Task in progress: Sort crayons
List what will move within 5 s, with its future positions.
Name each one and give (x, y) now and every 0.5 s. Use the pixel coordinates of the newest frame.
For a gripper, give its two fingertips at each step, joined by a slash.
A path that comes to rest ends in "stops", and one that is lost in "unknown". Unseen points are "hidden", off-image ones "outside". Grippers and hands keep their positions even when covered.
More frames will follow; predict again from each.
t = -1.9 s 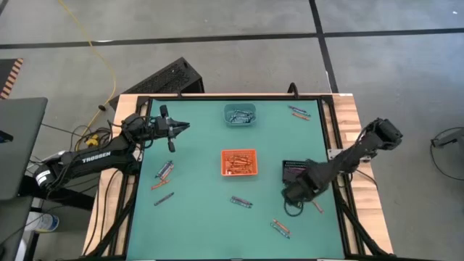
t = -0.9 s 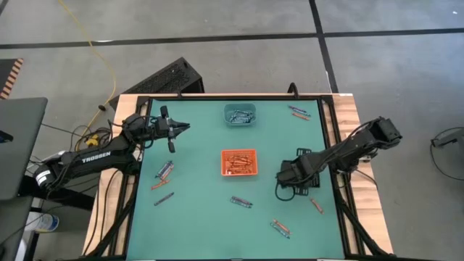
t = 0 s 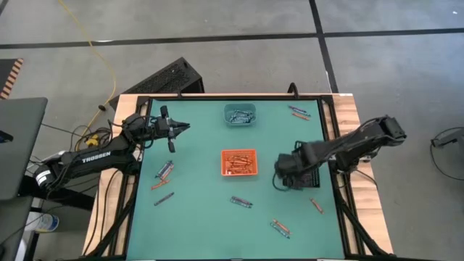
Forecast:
orange crayon: (301, 116) hidden hidden (301, 116) (301, 116) hidden hidden hidden hidden hidden (240, 161)
robot's right gripper: (295, 169)/(296, 165) (280, 130)/(281, 127) (293, 121)/(294, 119) (295, 116)/(296, 114) (295, 117)/(296, 116) (288, 113)/(288, 112) (264, 120)/(264, 120) (235, 149)/(235, 149) (233, 162)/(233, 162) (238, 163)/(237, 161) (245, 158)/(244, 154)

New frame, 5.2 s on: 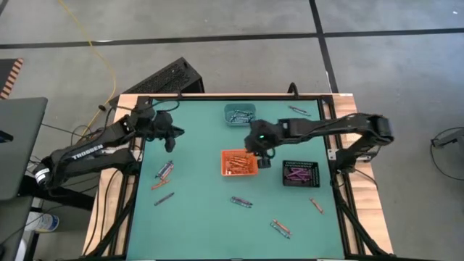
teal crayon: (163, 169) (163, 169) (163, 169) (163, 169) (163, 169) (162, 170) hidden hidden hidden (240, 116) (240, 116)
robot's left gripper: (184, 131)/(185, 131) (173, 155)/(173, 156) (164, 164)/(164, 165) (164, 163)/(167, 166) (167, 164)/(170, 167) (169, 165)/(169, 166) (191, 142)/(191, 142) (239, 114)/(239, 115) (247, 114)/(247, 115) (245, 112)/(245, 115) (216, 111)/(217, 116)
robot's right gripper: (246, 153)/(245, 148) (247, 149)/(247, 144) (247, 148)/(246, 144) (247, 148)/(246, 144) (248, 149)/(247, 144) (248, 149)/(247, 144) (251, 151)/(250, 146) (252, 148)/(252, 144) (256, 149)/(255, 145) stops

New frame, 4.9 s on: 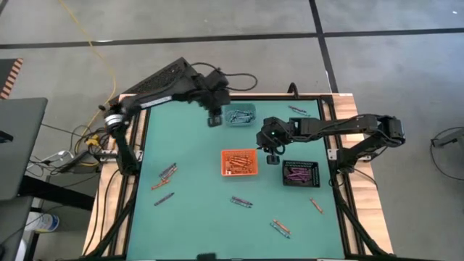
orange crayon: (160, 184) (160, 184) hidden hidden hidden hidden hidden hidden (226, 166) (243, 163) (240, 165)
robot's left gripper: (221, 107)/(222, 112) (188, 147)/(189, 151) (174, 176)/(175, 179) (165, 183)/(167, 186) (158, 186)/(160, 189) (160, 184)/(161, 188) (164, 185)/(165, 187) (168, 181)/(168, 181) (219, 162)/(219, 162) (242, 164)/(242, 164) (240, 161)/(239, 161)
robot's right gripper: (257, 148)/(257, 144) (257, 142)/(256, 138) (253, 137)/(253, 133) (253, 140)/(253, 136) (250, 140)/(250, 135) (250, 140)/(250, 135) (252, 141)/(252, 137) (254, 149)/(254, 144) (256, 158)/(256, 154) (262, 165)/(262, 161) (267, 162)/(266, 158)

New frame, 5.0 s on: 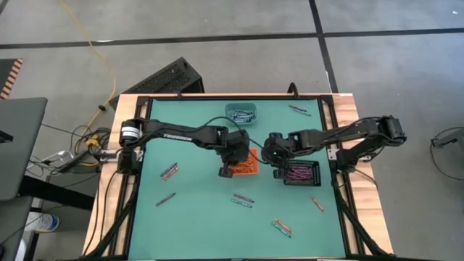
teal crayon: (302, 112) (302, 112) (302, 112) hidden (302, 112) hidden hidden hidden hidden hidden (242, 118)
robot's left gripper: (239, 161)/(239, 162) (236, 153)/(234, 157) (220, 132)/(220, 136) (207, 139)/(207, 141) (206, 139)/(206, 142) (205, 136)/(206, 139) (205, 139)/(205, 141) (204, 134)/(204, 136) (193, 128)/(194, 130) (186, 132)/(187, 134) (186, 134)/(186, 136)
robot's right gripper: (267, 163)/(266, 158) (267, 159)/(267, 155) (270, 144)/(270, 140) (291, 112)/(293, 109) (299, 114)/(301, 111) (298, 117)/(299, 115) (294, 115)/(294, 115) (261, 108)/(261, 107) (241, 110)/(241, 110) (242, 116)/(242, 115) (243, 118)/(244, 114)

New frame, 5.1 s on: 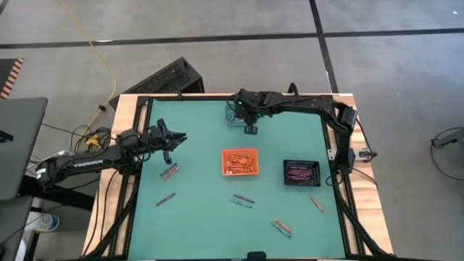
purple crayon: (165, 199) (165, 199) (165, 199) (165, 199) (165, 199) (165, 199) (165, 199) (166, 200) (177, 198) (216, 184) (260, 178)
robot's left gripper: (186, 135)/(187, 137) (187, 137)/(187, 139) (187, 140)/(187, 142) (185, 145)/(186, 147) stops
robot's right gripper: (245, 119)/(245, 115) (255, 156)/(255, 152) (247, 200)/(247, 195) (236, 200)/(236, 196) (193, 197)/(192, 193) (170, 201)/(169, 197) (171, 196)/(170, 192) (176, 196)/(175, 194) (179, 195)/(179, 195) (222, 178)/(222, 178) (269, 164)/(269, 164)

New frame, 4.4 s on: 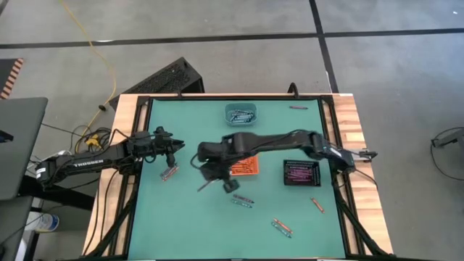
purple crayon: (207, 185) (251, 179) (296, 174) stops
robot's right gripper: (212, 180)/(212, 180) (257, 168)/(257, 168) (301, 167)/(301, 167) (304, 172)/(304, 171) (307, 177)/(308, 174) (309, 201)/(311, 198) (314, 204)/(316, 201) (312, 205)/(314, 203) (309, 209)/(311, 208) (310, 203)/(312, 202) (307, 204)/(309, 202)

